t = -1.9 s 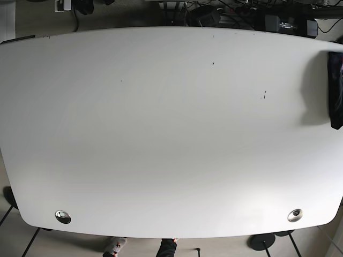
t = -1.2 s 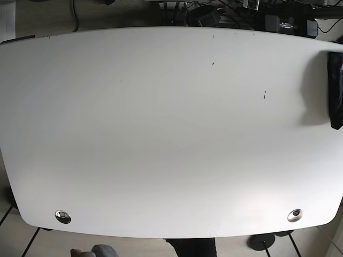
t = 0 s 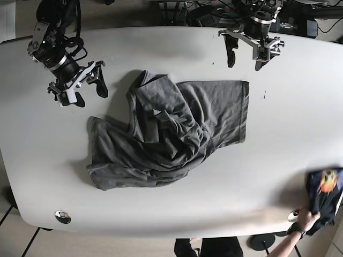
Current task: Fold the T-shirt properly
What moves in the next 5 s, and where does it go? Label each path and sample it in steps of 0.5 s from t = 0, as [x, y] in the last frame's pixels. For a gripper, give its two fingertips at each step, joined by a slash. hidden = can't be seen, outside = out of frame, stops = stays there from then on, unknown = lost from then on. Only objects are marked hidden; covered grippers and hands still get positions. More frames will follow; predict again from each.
grey T-shirt: [167, 132] [167, 132] [167, 132] [161, 128] [144, 150] [122, 189] [113, 219] [159, 209] [183, 209] [186, 209] [187, 209]
robot's left gripper: [257, 64]/[233, 61] [257, 68]/[233, 65] [263, 66]/[239, 64] [268, 72]/[244, 70] [268, 94]/[243, 92] [244, 132]/[218, 126] [260, 169]/[232, 162] [272, 157]/[245, 151] [238, 147]/[216, 138] [217, 181]/[197, 173] [195, 183]/[187, 179]
robot's right gripper: [103, 97]/[83, 105] [123, 88]/[107, 92] [136, 98]/[124, 101] [131, 98]/[130, 98] [82, 149]/[80, 150] outside outside outside outside outside outside

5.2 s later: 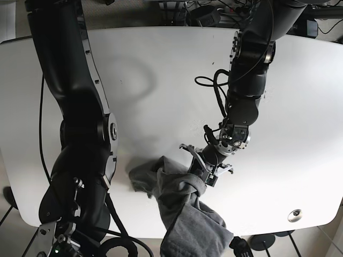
grey T-shirt: [187, 210] [174, 213] [184, 211] [194, 209] [178, 134] [175, 103] [174, 111] [173, 118] [170, 115] [167, 110] [167, 108]
robot's left gripper: [192, 179]/[191, 179] [214, 169]/[214, 169] [273, 226]/[272, 225] [284, 185]/[283, 185] [268, 118]/[267, 118] [265, 79]/[264, 79] [272, 89]/[252, 82] [275, 153]/[256, 146] [268, 133]/[251, 124] [231, 87]/[219, 71] [262, 150]/[244, 138]
robot's right gripper: outside outside outside outside [69, 140]/[67, 140] [64, 77]/[63, 77] [66, 76]/[65, 76] [66, 79]/[65, 79] [68, 82]/[66, 82] stops

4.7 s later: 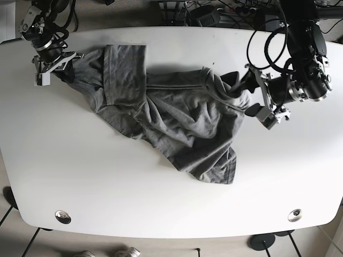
grey T-shirt: [167, 109] [167, 108] [167, 108] [167, 108] [172, 118] [174, 170] [163, 196] [165, 142] [165, 106] [166, 92] [166, 92]
robot's left gripper: [247, 113]/[233, 97] [257, 164]/[239, 157] [237, 164]/[221, 165] [227, 164]/[216, 167] [232, 177]/[231, 177] [273, 240]/[272, 240] outside [296, 127]/[295, 127] [298, 83]/[292, 82] [317, 77]/[301, 75] [315, 77]/[299, 75]
robot's right gripper: [70, 82]/[69, 82] [70, 84]/[69, 84] [70, 85]/[69, 85] [70, 85]/[69, 85] [69, 87]/[68, 87] [45, 171]/[43, 171] [35, 210]/[34, 210] [57, 88]/[56, 88] [60, 62]/[56, 62] [66, 77]/[41, 76] [82, 134]/[60, 135]

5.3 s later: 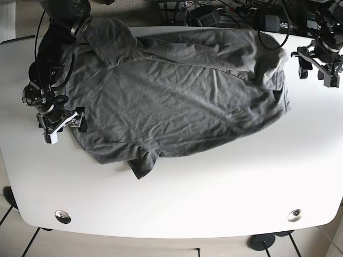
grey T-shirt: [166, 92] [167, 92] [167, 92] [178, 85] [181, 201] [171, 180] [176, 137] [179, 103] [181, 105] [180, 103] [179, 102]
robot's left gripper: [319, 80]/[303, 79] [313, 94]/[298, 104] [281, 107]/[278, 109] [297, 133]/[297, 133] [324, 243]/[323, 243] [312, 192]/[311, 192] [298, 84]/[297, 84] [308, 87]/[294, 83] [315, 122]/[302, 119] [312, 116]/[299, 114] [321, 120]/[307, 118]
robot's right gripper: [85, 127]/[63, 126] [87, 123]/[85, 123] [87, 123]/[86, 123] [71, 121]/[69, 121] [32, 232]/[30, 233] [47, 173]/[46, 173] [68, 69]/[67, 70] [72, 75]/[47, 78] [75, 101]/[48, 106] [89, 127]/[66, 130] [93, 114]/[79, 116]

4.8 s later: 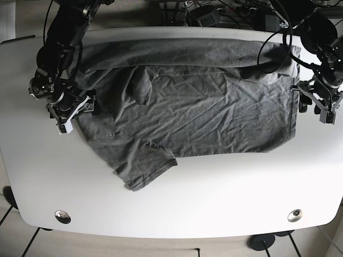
grey T-shirt: [179, 102] [179, 102] [179, 102] [177, 115] [174, 148] [173, 154] [173, 142] [174, 131] [171, 124] [167, 120] [162, 117]
robot's left gripper: [316, 116]/[303, 114] [324, 122]/[304, 125] [304, 117]/[288, 123] [278, 127]/[277, 127] [285, 153]/[285, 153] outside [308, 213]/[307, 213] [296, 105]/[295, 105] [299, 106]/[298, 106] [319, 108]/[302, 105] [304, 109]/[287, 105]
robot's right gripper: [97, 114]/[74, 116] [87, 115]/[86, 115] [86, 115]/[84, 116] [86, 116]/[85, 116] [69, 143]/[68, 144] outside [47, 206]/[46, 206] [65, 90]/[64, 90] [65, 73]/[64, 73] [64, 72]/[62, 73] [63, 65]/[38, 64]

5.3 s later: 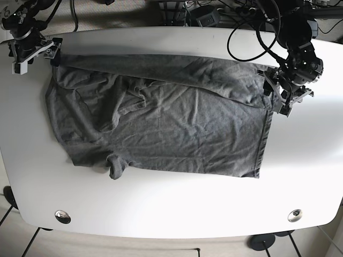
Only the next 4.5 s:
grey T-shirt: [159, 115] [163, 111] [170, 106] [176, 100] [176, 100] [176, 100] [176, 101] [176, 103] stops
robot's left gripper: [280, 101]/[267, 96] [275, 84]/[268, 82] [285, 61]/[278, 58] [286, 58]/[280, 55] [286, 58]/[279, 56] [286, 59]/[279, 56] stops
robot's right gripper: [56, 65]/[32, 62] [59, 57]/[54, 57] [46, 55]/[23, 56] [108, 93]/[84, 103] [140, 114]/[120, 124] [142, 115]/[120, 125] [131, 120]/[129, 120] [113, 140]/[111, 141] [104, 149]/[102, 149] [63, 100]/[33, 102]

